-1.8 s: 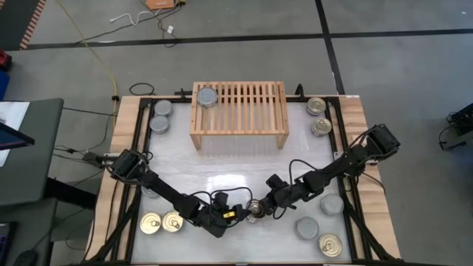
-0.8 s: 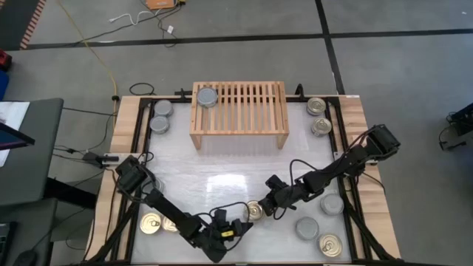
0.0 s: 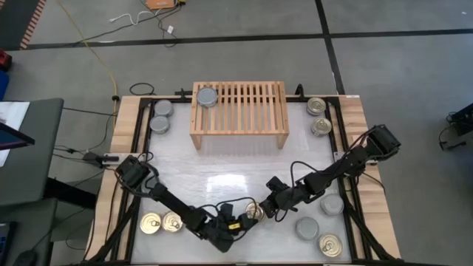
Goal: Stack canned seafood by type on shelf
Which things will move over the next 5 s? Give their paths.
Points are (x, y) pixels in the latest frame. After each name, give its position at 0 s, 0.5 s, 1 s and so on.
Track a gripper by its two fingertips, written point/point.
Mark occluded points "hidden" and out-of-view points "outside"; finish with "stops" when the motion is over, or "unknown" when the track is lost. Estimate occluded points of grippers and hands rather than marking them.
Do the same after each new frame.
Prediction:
gold pull-tab can: (255, 212) (255, 212) (256, 213) (252, 208) (243, 180) (232, 156) (225, 151) (222, 149) (220, 145) stops
left gripper: (259, 219)/(257, 222) (259, 216)/(256, 217) (259, 217)/(256, 218) (254, 212)/(252, 213) (245, 185)/(242, 186) (232, 160)/(230, 162) (224, 155)/(222, 157) (221, 152)/(220, 154) (220, 150)/(217, 151) (220, 148)/(218, 150) (221, 145)/(218, 146)
right gripper: (259, 203)/(260, 206) (259, 203)/(260, 206) (260, 204)/(262, 207) (265, 198)/(267, 200) (279, 189)/(281, 191) (281, 180)/(283, 182) (262, 153)/(263, 155) (241, 146)/(242, 148) (225, 140)/(227, 143) stops

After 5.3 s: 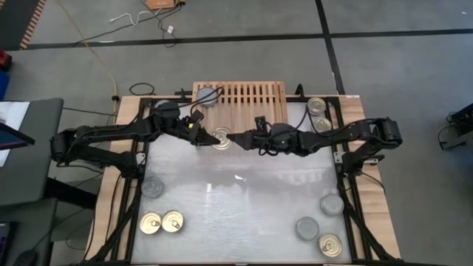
gold pull-tab can: (222, 138) (221, 134) (220, 131) (219, 130) (219, 128) (220, 116) (229, 104) (234, 101) stops
left gripper: (221, 142)/(219, 143) (222, 138)/(220, 140) (222, 130)/(220, 132) (222, 127)/(220, 129) (222, 123)/(220, 126) (223, 111)/(221, 114) (231, 98)/(229, 101) (235, 96)/(234, 99) stops
right gripper: (226, 135)/(228, 137) (228, 129)/(229, 132) (228, 128)/(229, 130) (229, 126)/(230, 129) (232, 123)/(234, 125) (242, 119)/(243, 121) (242, 113)/(244, 115) (242, 108)/(244, 110) (242, 112)/(244, 114) stops

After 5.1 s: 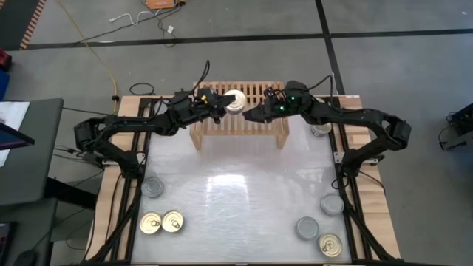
gold pull-tab can: (234, 102) (235, 104) (236, 107) (237, 109) (237, 111) (239, 109) (253, 101) (269, 91) stops
left gripper: (236, 97)/(234, 100) (237, 100)/(235, 102) (238, 102)/(236, 105) (239, 105)/(237, 107) (240, 106)/(238, 108) (239, 103)/(237, 106) (236, 103)/(235, 106) (232, 105)/(232, 108) (231, 107)/(231, 113) (231, 110)/(232, 115) (231, 111)/(233, 117)
right gripper: (242, 112)/(245, 118) (241, 112)/(243, 117) (240, 112)/(242, 116) (239, 112)/(240, 115) (239, 112)/(240, 115) (241, 110)/(242, 112) (253, 101)/(255, 103) (269, 91)/(272, 93) (271, 90)/(273, 92) (271, 90)/(273, 92) (269, 92)/(271, 96)

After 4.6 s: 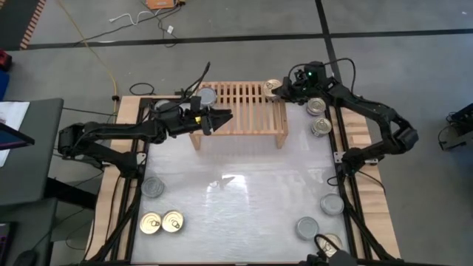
left gripper: (231, 110)/(233, 116) (231, 111)/(233, 117) (231, 113)/(233, 118) (231, 113)/(234, 118) (231, 114)/(234, 119) (231, 115)/(234, 120) (230, 120)/(235, 126) (222, 123)/(227, 126) (216, 125)/(221, 125) (214, 126)/(218, 126) (207, 133)/(211, 133)
right gripper: (271, 90)/(273, 92) (269, 92)/(271, 97) (266, 94)/(269, 101) (265, 97)/(270, 104) (265, 99)/(270, 108) (276, 97)/(280, 104) (300, 108)/(306, 116) (292, 109)/(296, 117) (276, 104)/(281, 112) (277, 103)/(283, 111) (289, 117)/(293, 126)

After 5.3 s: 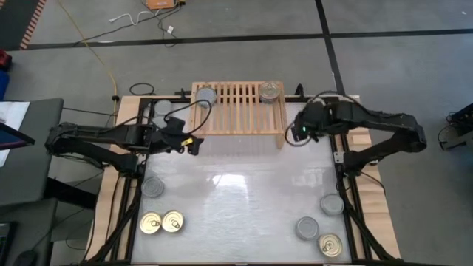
gold pull-tab can: (321, 127) (321, 127) (321, 127) (321, 127) (321, 127) (321, 127) (321, 127) (319, 136) (305, 164) (279, 184) (262, 189)
left gripper: (200, 139)/(204, 139) (198, 148)/(203, 148) (197, 152)/(202, 152) (197, 152)/(202, 152) (197, 150)/(202, 150) (197, 147)/(202, 148) (197, 147)/(202, 147) (197, 148)/(202, 148) (197, 149)/(202, 149) (201, 155)/(206, 156) (211, 167)/(216, 168)
right gripper: (294, 130)/(298, 140) (294, 152)/(299, 160) (293, 156)/(298, 165) (298, 139)/(302, 148) (306, 124)/(309, 131) (312, 120)/(314, 127) (314, 121)/(316, 127) (312, 133)/(314, 136) (299, 162)/(300, 165) (272, 183)/(274, 187) (268, 182)/(270, 190)

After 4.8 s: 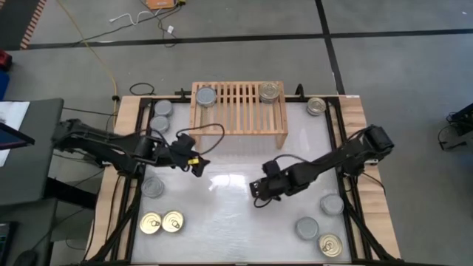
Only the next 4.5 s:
left gripper: (205, 160)/(211, 161) (219, 177)/(223, 178) (236, 185)/(240, 186) (240, 187)/(245, 188) (239, 186)/(244, 188) (240, 184)/(245, 186) (240, 184)/(245, 185) (240, 184)/(245, 185) (240, 185)/(245, 185) (250, 191)/(252, 194)
right gripper: (256, 188)/(258, 194) (285, 174)/(289, 185) (291, 173)/(298, 183) (290, 174)/(296, 184) (282, 180)/(287, 189) (275, 183)/(280, 191) (271, 185)/(275, 192) (267, 187)/(270, 192) stops

